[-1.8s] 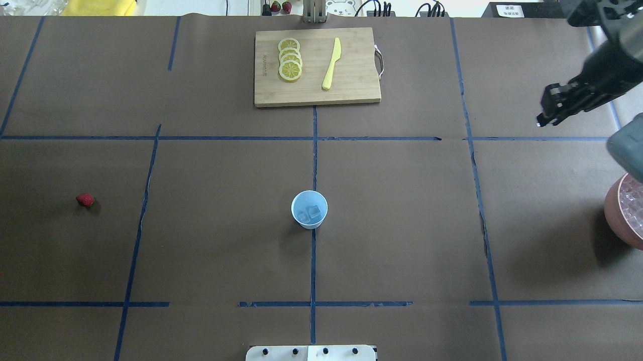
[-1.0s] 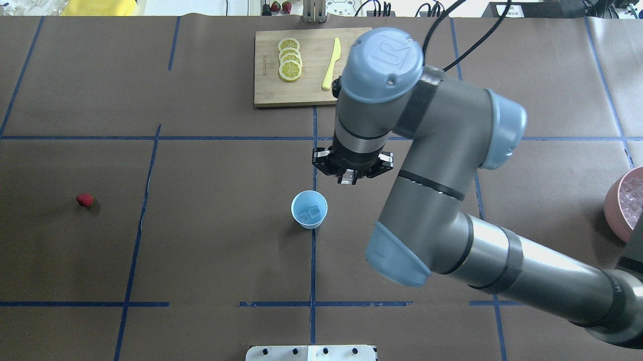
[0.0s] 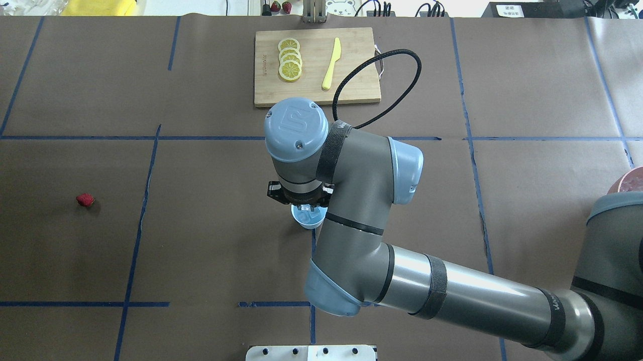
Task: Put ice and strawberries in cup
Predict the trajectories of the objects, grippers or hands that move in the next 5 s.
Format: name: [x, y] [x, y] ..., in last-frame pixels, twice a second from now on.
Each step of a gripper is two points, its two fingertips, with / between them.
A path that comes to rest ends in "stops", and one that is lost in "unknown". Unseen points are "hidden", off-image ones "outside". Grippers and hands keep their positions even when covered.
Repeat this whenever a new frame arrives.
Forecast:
robot's left gripper: outside outside outside outside [8, 156]/[47, 155] [55, 185]/[92, 182] [68, 198]/[105, 196] [70, 203]/[106, 200] stops
robot's right gripper: [301, 206]/[311, 207] [298, 207]/[318, 208] [303, 190]/[348, 194] [390, 152]/[437, 152] [468, 135]/[515, 129] [534, 134]/[578, 127] [550, 135]/[593, 128] stops

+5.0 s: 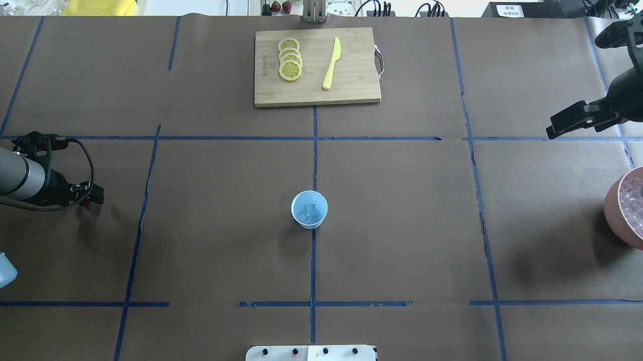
red strawberry: [85, 201] hidden hidden hidden [132, 165] [230, 196] hidden hidden [307, 213] stops
robot's left gripper: [70, 203]/[102, 200] [71, 202]/[100, 200] [78, 200]/[92, 198] [69, 179]/[82, 177] [129, 165]/[144, 161] [226, 198]/[241, 194] [280, 205]/[294, 202] [301, 208]/[314, 205] [292, 210]/[324, 203] [244, 187]/[289, 182] [146, 152]/[193, 154]
robot's right gripper: [549, 134]/[592, 128] [549, 135]/[593, 128] [549, 135]/[593, 128] [550, 136]/[594, 129] [579, 140]/[623, 131] [638, 149]/outside outside outside outside outside outside

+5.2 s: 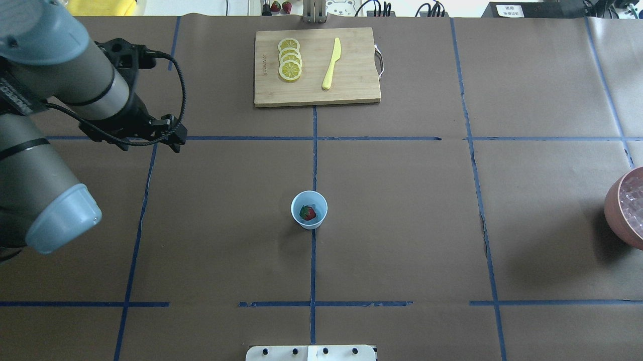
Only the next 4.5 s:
robot's left gripper: [101, 137]/[149, 140] outside/[34, 117] outside outside outside outside outside outside stops

